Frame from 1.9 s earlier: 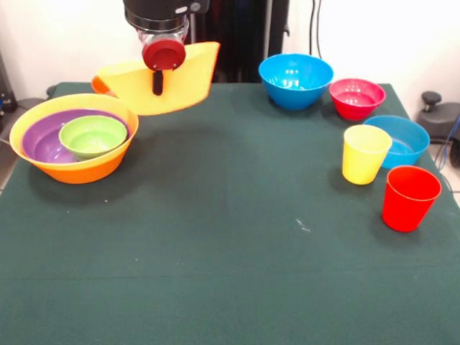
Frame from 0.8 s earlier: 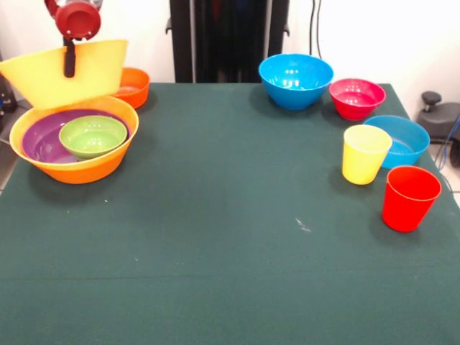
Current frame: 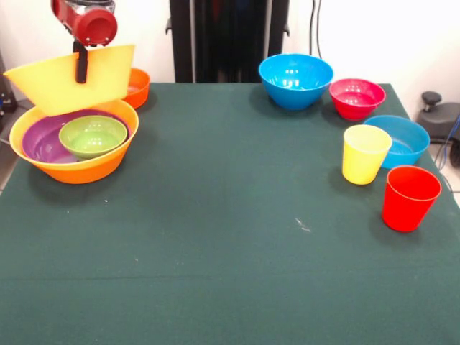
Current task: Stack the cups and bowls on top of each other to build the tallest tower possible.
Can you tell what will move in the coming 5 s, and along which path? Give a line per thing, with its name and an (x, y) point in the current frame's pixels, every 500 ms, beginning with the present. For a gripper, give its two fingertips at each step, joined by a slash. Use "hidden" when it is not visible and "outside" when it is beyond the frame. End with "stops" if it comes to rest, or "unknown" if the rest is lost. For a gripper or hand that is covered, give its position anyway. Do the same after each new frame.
large yellow-orange bowl: (73, 80) (68, 81) (75, 77) (87, 62) (92, 48) (92, 40) (80, 42) (63, 46) (60, 53) (58, 58) (56, 58)
gripper: (82, 83)/(82, 83) (81, 84)/(81, 84) (89, 77)/(89, 77) (100, 57)/(100, 57) (100, 38)/(100, 38) (99, 38)/(99, 38) (79, 38)/(79, 38) (68, 46)/(68, 46) (69, 56)/(69, 56) stops

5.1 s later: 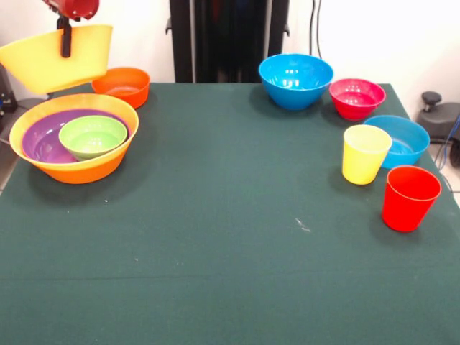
large yellow-orange bowl: (56, 58) (59, 61) (62, 63) (66, 67) (72, 70) (30, 92) hidden hidden hidden hidden hidden
gripper: (67, 58)/(67, 58) (71, 60)/(71, 60) (78, 62)/(78, 62) (82, 64)/(77, 61) (82, 68)/(68, 60) (79, 69)/(65, 61) (78, 73)/(64, 65) (77, 73)/(63, 65) (81, 75)/(66, 66) (127, 80)/(107, 71) (200, 103)/(179, 91)

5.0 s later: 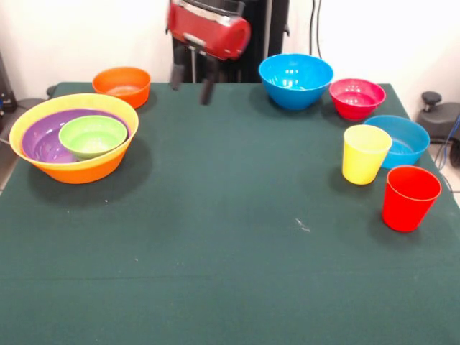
gripper: (194, 100)/(173, 89) (233, 130)/(213, 115) (236, 151)/(217, 133) (236, 156)/(217, 137) (227, 131)/(210, 113) (229, 112)/(212, 94) (259, 117)/(240, 98) (307, 131)/(283, 112) (328, 149)/(307, 127) (330, 165)/(310, 143) (310, 110)/(295, 90)

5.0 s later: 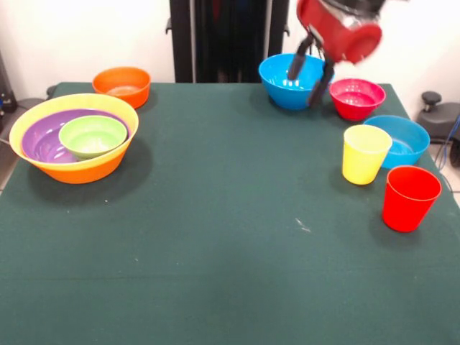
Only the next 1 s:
gripper: (308, 106)/(294, 86) (295, 56)/(283, 39) (289, 53)/(278, 37)

